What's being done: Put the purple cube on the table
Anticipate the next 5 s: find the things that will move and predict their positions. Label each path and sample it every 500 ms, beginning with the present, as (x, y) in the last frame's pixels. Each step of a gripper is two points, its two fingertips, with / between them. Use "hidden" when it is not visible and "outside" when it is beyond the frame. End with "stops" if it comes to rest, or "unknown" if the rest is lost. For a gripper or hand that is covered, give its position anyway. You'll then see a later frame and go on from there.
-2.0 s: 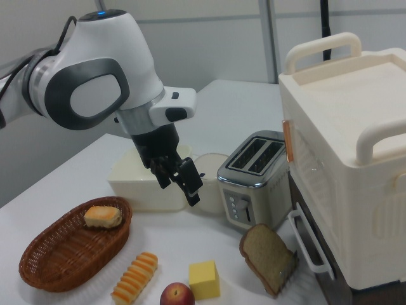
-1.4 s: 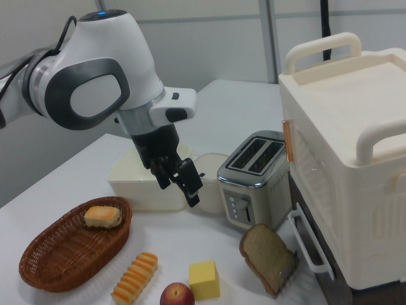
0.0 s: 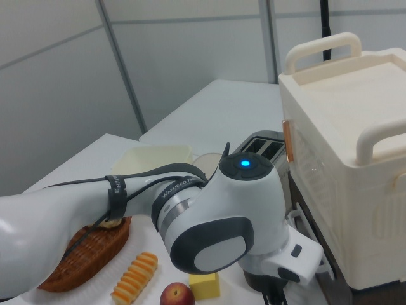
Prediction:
gripper: outside/(269, 296) outside/(275, 298) outside outside outside outside outside outside outside outside outside

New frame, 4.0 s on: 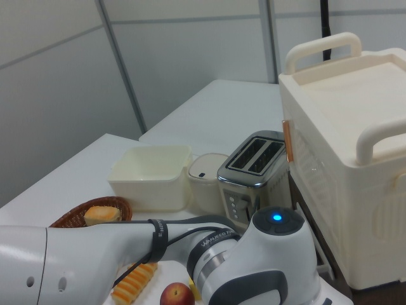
purple cube: hidden hidden hidden hidden (239, 278) (241, 285) (243, 292) stops
gripper: outside outside outside (266, 284)/(258, 265) (251, 280)/(243, 263) (253, 284)/(242, 259) (254, 279)/(242, 249) (220, 216)/(201, 198) (207, 203)/(187, 187) stops

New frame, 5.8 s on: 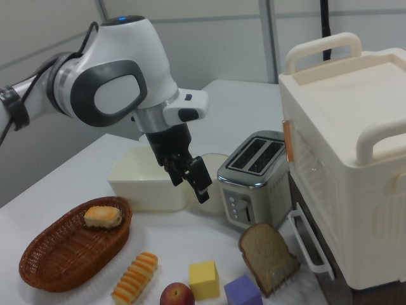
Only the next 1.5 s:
gripper: (204, 200)/(180, 184) (202, 197)/(178, 181) (199, 198)/(175, 182) (196, 197)/(172, 181)

